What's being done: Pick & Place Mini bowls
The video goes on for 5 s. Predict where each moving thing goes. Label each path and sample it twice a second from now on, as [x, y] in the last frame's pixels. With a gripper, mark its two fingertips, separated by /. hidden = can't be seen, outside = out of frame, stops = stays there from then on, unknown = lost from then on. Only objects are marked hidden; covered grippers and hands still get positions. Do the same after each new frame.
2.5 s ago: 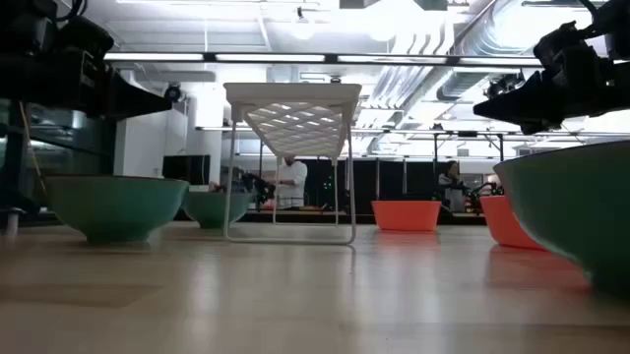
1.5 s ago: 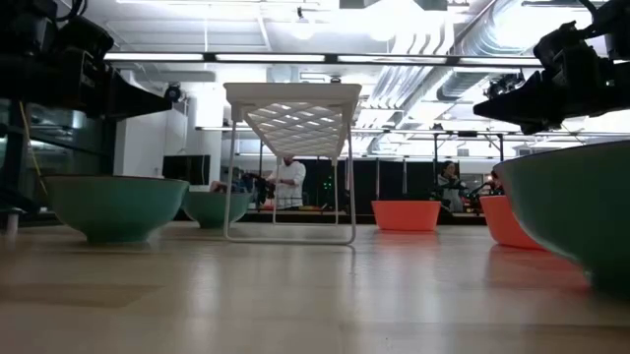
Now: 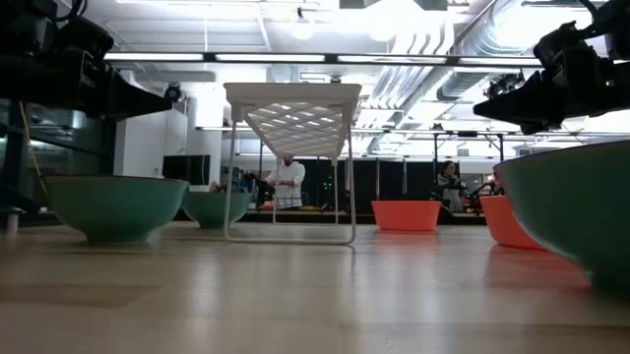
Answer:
robot's right gripper: [474, 111]/[474, 111] [474, 111]/[474, 111] [474, 110]/[474, 110] [472, 107]/[472, 107] [469, 98]/[469, 98] [457, 83]/[457, 83] [459, 79]/[455, 85] [479, 59]/[464, 73] [511, 85]/[485, 97] [581, 131]/[539, 144] [582, 136]/[539, 150]

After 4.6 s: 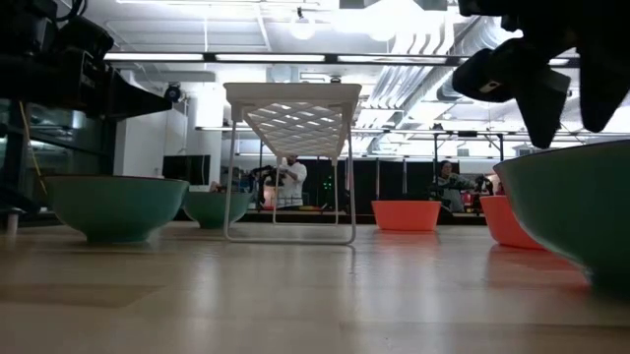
green ceramic bowl: [612, 210] [612, 210] [612, 210] [612, 211] [603, 143] [591, 57] [462, 30] [373, 49] [331, 98] [316, 107] [310, 103]
robot's right gripper: [587, 134]/[543, 148] [578, 138]/[536, 151] [593, 216]/[547, 217] [597, 216]/[559, 218] [592, 206]/[589, 207] [537, 93]/[536, 94] [419, 45]/[419, 45] [378, 59]/[378, 59] [344, 109]/[344, 109] [341, 108]/[341, 108] [331, 106]/[331, 106]

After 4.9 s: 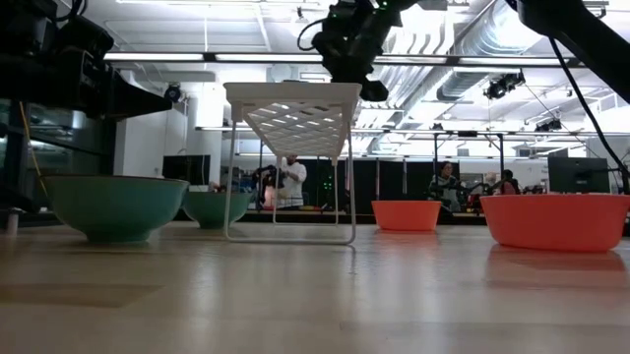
green ceramic bowl: [310, 103] [310, 106] [306, 111] [299, 114] stops
robot's right gripper: [331, 105]/[331, 106] [335, 107]/[335, 107] [337, 128]/[337, 128] [323, 124]/[323, 124] [322, 123]/[324, 125] [319, 121]/[321, 124] [318, 121]/[324, 126] [315, 103]/[321, 109] [342, 68]/[344, 74] [381, 38]/[380, 46] [443, 54]/[439, 63]

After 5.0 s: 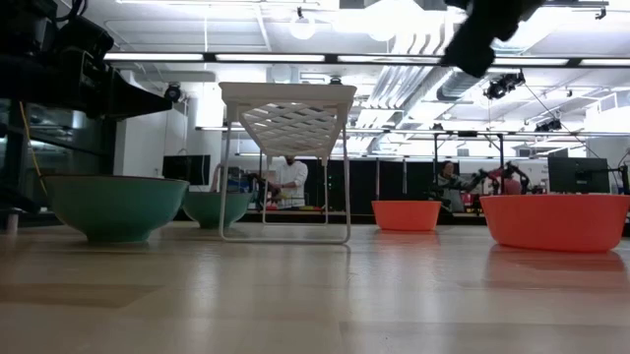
red plastic bowl: [407, 215] [407, 215] [407, 215] [407, 215] [407, 215] [407, 215] [407, 215] [411, 215] [416, 215] [425, 204] [435, 185]
robot's right gripper: [443, 54]/[439, 63] [446, 101]/[442, 106] [419, 158]/[416, 158] [419, 186]/[415, 184] [413, 203]/[409, 200] [417, 209]/[414, 205] [419, 209]/[417, 206] [419, 209]/[417, 207] [421, 208]/[420, 208] [428, 209]/[428, 209] [434, 184]/[434, 184]

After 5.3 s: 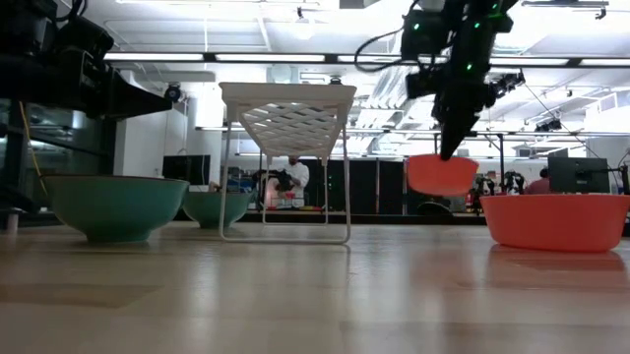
red plastic bowl: [441, 174] [447, 149] [448, 143] [449, 136] [423, 110] [398, 84] [367, 66] [328, 63] [296, 64] [293, 70] [289, 69]
robot's right gripper: [443, 161]/[443, 161] [454, 130]/[454, 130] [458, 125]/[458, 125] [476, 124]/[476, 124] [479, 103]/[479, 103] [446, 68]/[446, 68] [403, 46]/[403, 46] [363, 53]/[363, 53] [333, 56]/[333, 56] [331, 60]/[331, 60] [324, 54]/[324, 54]

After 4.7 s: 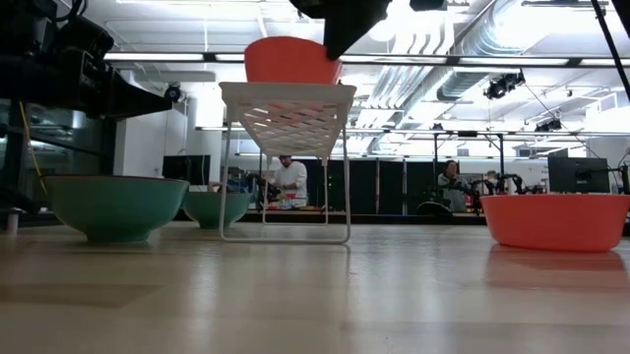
red plastic bowl: [292, 69] [286, 70] [285, 81] [285, 86] stops
robot's right gripper: [330, 57]/[330, 57] [323, 60]/[323, 60] [322, 67]/[321, 67] [325, 66]/[314, 66] [326, 68]/[313, 66] [357, 62]/[346, 61] [417, 62]/[407, 65] [472, 88]/[461, 94] [510, 132]/[500, 137] [545, 179]/[536, 183] [529, 185]/[528, 186]

